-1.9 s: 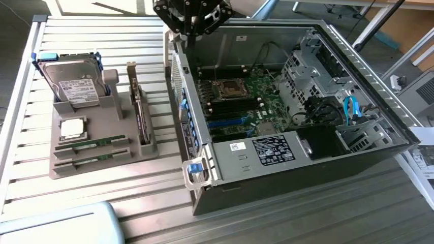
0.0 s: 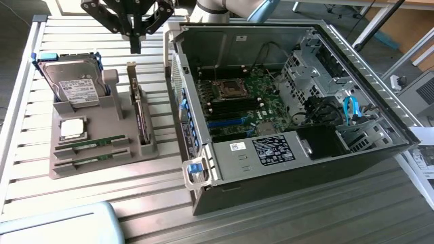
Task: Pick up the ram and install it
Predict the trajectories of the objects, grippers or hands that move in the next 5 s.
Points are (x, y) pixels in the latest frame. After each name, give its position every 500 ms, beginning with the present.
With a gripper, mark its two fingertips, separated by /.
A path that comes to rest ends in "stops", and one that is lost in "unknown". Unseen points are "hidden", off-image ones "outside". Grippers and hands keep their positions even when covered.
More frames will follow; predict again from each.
black two-finger gripper: (134, 54)/(138, 54) (115, 54)/(120, 54) (102, 55)/(108, 55) (95, 56)/(101, 55) (91, 59)/(96, 58) (89, 64)/(95, 64) (89, 71)/(94, 70) (88, 80)/(94, 79) (87, 86)/(93, 85) stops

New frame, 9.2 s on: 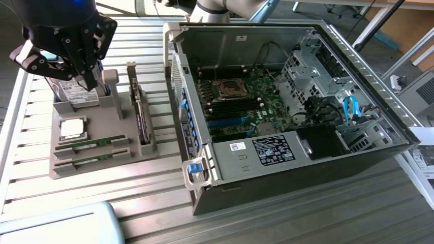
black two-finger gripper: (89, 90)/(93, 87) (89, 91)/(93, 87) (88, 91)/(92, 88) (88, 92)/(91, 88) (87, 92)/(90, 89) (87, 93)/(89, 89) (86, 93)/(89, 89) (86, 94)/(88, 90) (86, 95)/(87, 91) stops

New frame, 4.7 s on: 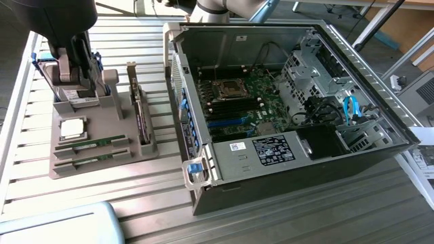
black two-finger gripper: (86, 97)/(87, 93) (86, 99)/(87, 95) (86, 102)/(87, 98) (83, 106)/(84, 102) (81, 111)/(82, 107) (81, 115)/(82, 111) (82, 120)/(83, 116) (84, 125)/(84, 121) (85, 129)/(85, 125) (86, 132)/(86, 128) (86, 135)/(86, 131)

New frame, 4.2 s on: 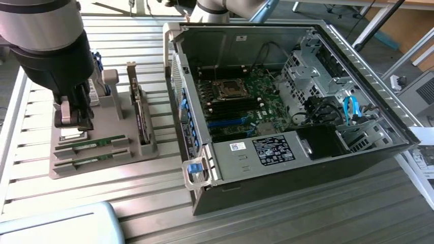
black two-finger gripper: (85, 130)/(85, 126) (86, 133)/(86, 129) (86, 136)/(86, 132) (86, 139)/(86, 134) (87, 142)/(87, 137) (88, 145)/(87, 140) (89, 148)/(88, 142) (90, 150)/(89, 144) (92, 152)/(91, 146) (93, 154)/(92, 148) (94, 156)/(93, 150)

